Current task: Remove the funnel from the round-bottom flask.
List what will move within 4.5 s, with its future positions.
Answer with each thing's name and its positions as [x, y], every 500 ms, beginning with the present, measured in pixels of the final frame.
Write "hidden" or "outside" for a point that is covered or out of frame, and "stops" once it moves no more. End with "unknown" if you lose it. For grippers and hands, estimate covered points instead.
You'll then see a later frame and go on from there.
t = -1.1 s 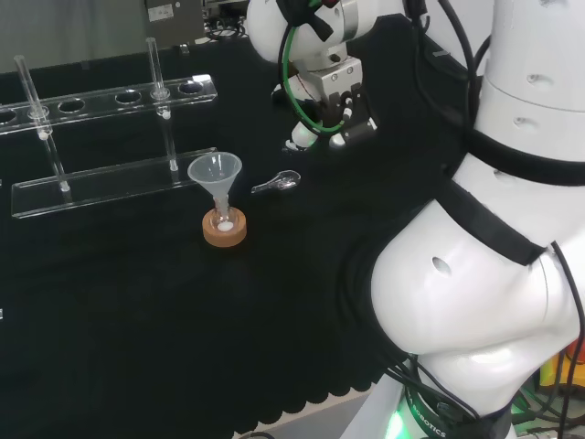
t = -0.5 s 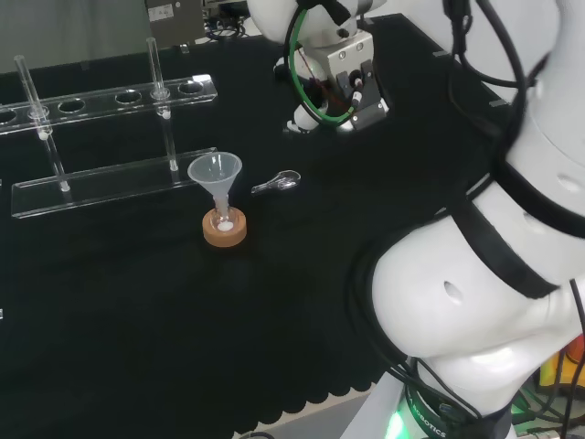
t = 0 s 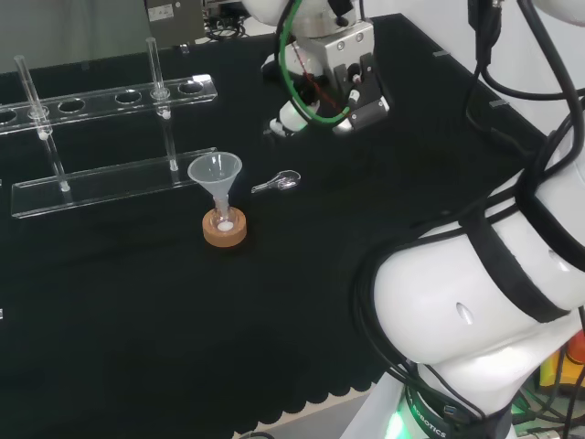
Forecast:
robot's hand: [274, 104] [246, 123] [211, 136] [200, 144] [195, 154] [192, 164] [192, 172] [195, 174] [199, 178] [215, 177]

